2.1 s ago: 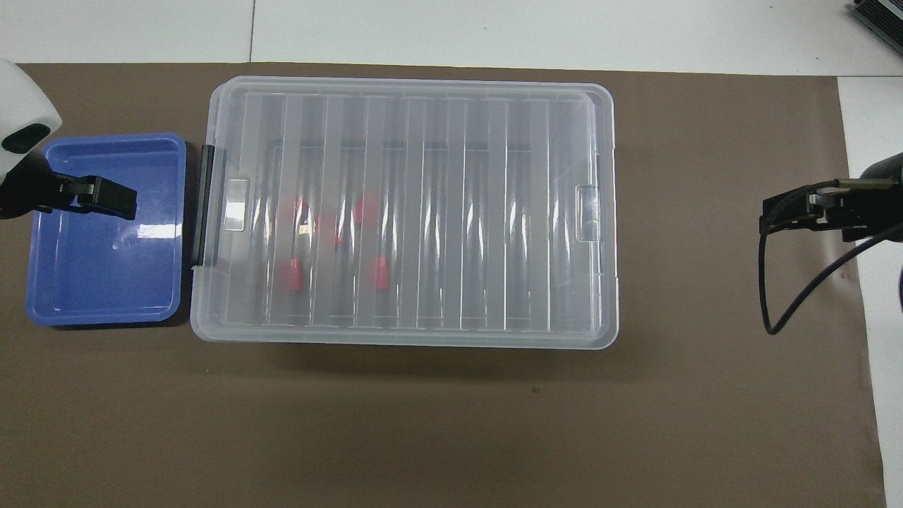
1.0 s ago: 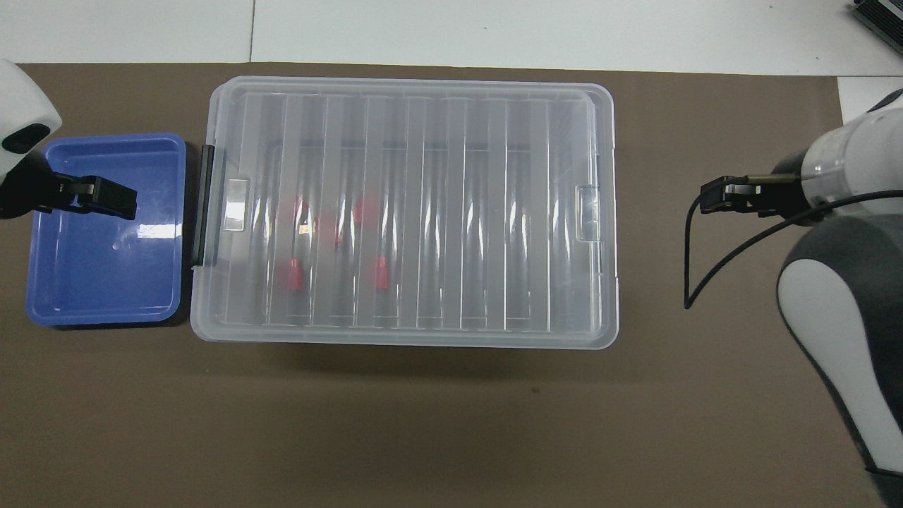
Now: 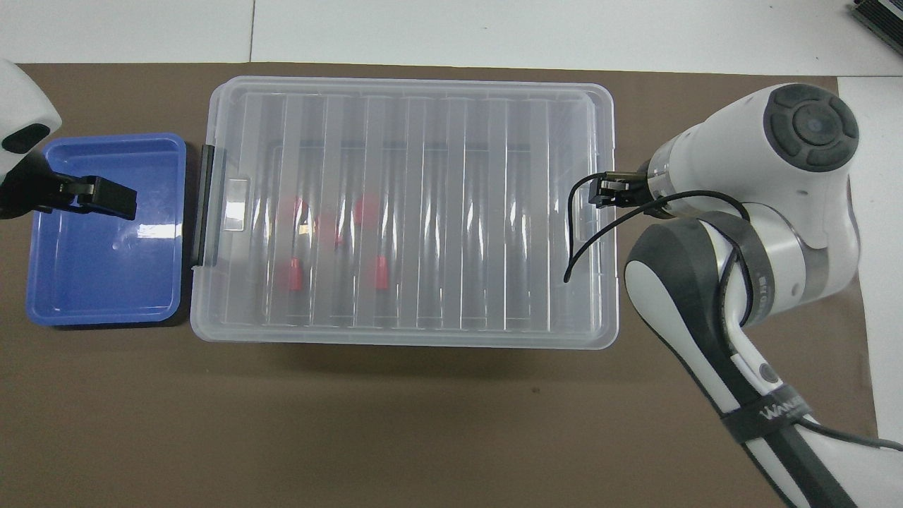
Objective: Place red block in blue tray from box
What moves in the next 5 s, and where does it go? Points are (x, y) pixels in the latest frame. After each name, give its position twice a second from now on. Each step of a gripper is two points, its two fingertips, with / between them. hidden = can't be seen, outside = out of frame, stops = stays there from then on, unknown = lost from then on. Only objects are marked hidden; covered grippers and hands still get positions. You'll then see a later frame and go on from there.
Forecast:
clear ribbed plastic lid: (408, 212) (408, 212) (454, 212) (522, 215) (579, 216) (591, 217) stops
robot's left gripper: (126, 209)/(48, 204) (126, 209)/(48, 204) (126, 209)/(48, 204) (126, 209)/(48, 204) (147, 196)/(71, 209) (265, 179)/(205, 207) (332, 200)/(282, 225) (340, 216)/(295, 240) (342, 222)/(298, 245) (345, 224)/(304, 246) (335, 231)/(318, 240)
robot's right gripper: (645, 206)/(601, 201) (642, 214)/(598, 213) (688, 203)/(645, 211) (746, 197)/(706, 216) (805, 194)/(771, 223) (810, 193)/(777, 224) (824, 189)/(785, 223) (829, 211)/(769, 224) (854, 211)/(778, 206) (864, 219)/(786, 214) (859, 230)/(781, 225)

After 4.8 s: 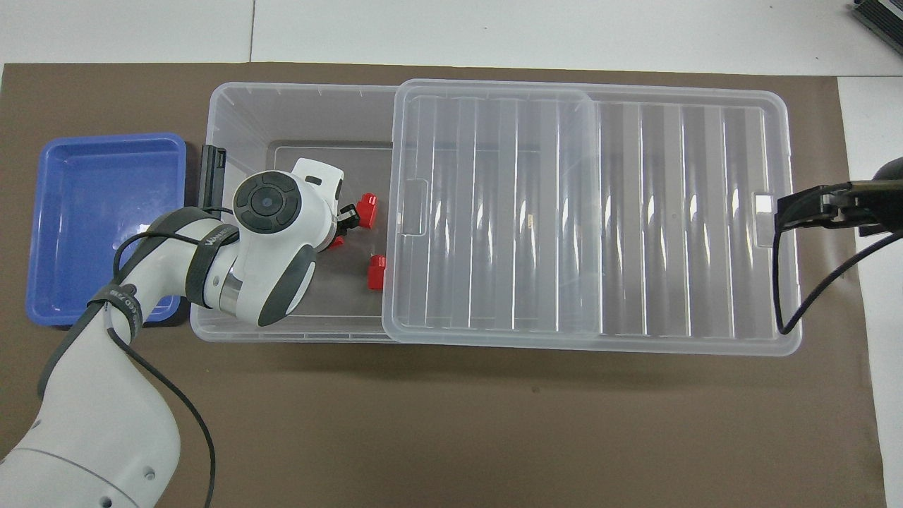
clear ribbed plastic lid: (591, 217) (591, 217) (591, 217) (591, 217) (591, 217) (591, 217) (591, 217) (580, 217) (558, 216) (514, 214) (457, 213)
red block: (332, 233) (311, 226) (290, 219) (176, 218) (70, 216) (65, 220) (88, 236) (104, 251) (114, 262) stops
robot's left gripper: (340, 228)/(313, 243) (333, 231)/(317, 239) (298, 213)/(280, 223) (216, 216)/(192, 225) (84, 215)/(59, 216) (74, 228)/(52, 227) (95, 242)/(75, 241) (121, 255)/(102, 255) (124, 265)/(105, 265) (124, 265)/(105, 265) (137, 268)/(86, 267)
robot's right gripper: (860, 227)/(782, 222) (858, 231)/(780, 227) (851, 233)/(775, 228) (841, 228)/(774, 224) (812, 209)/(808, 208) (819, 197)/(819, 197) (815, 193)/(814, 193) (801, 191)/(800, 191) (762, 188)/(762, 188) (721, 187)/(721, 187) (662, 198)/(662, 198)

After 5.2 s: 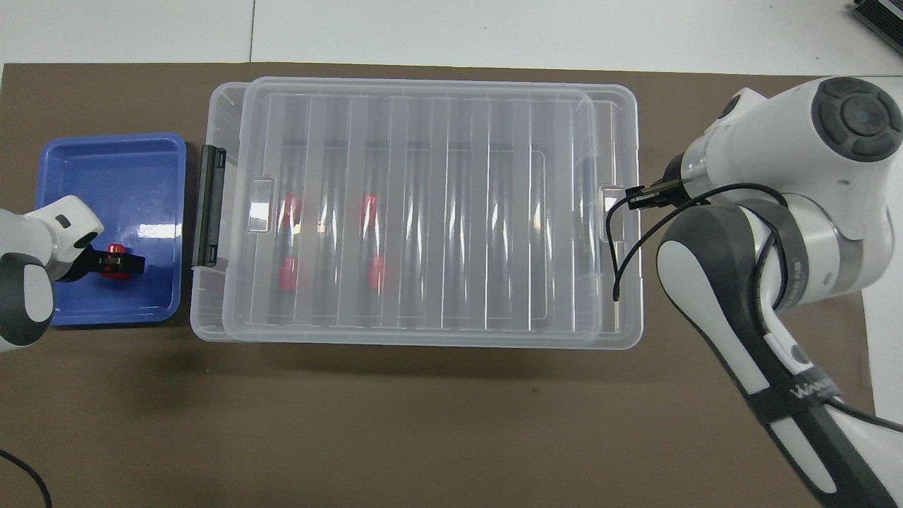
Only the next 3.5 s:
clear ribbed plastic lid: (436, 213) (408, 212) stops
robot's left gripper: (137, 266)/(85, 265) (70, 250)/(7, 249) (79, 257)/(4, 245) (180, 252)/(111, 225) (191, 229)/(126, 205) (195, 224)/(130, 199) (167, 220)/(98, 197) (183, 208)/(115, 184)
robot's right gripper: (646, 200)/(645, 200) (621, 206)/(620, 206) (619, 206)/(619, 206) (709, 206)/(702, 206) (819, 221)/(758, 214) (870, 233)/(793, 223) (863, 234)/(785, 225) (861, 237)/(784, 228)

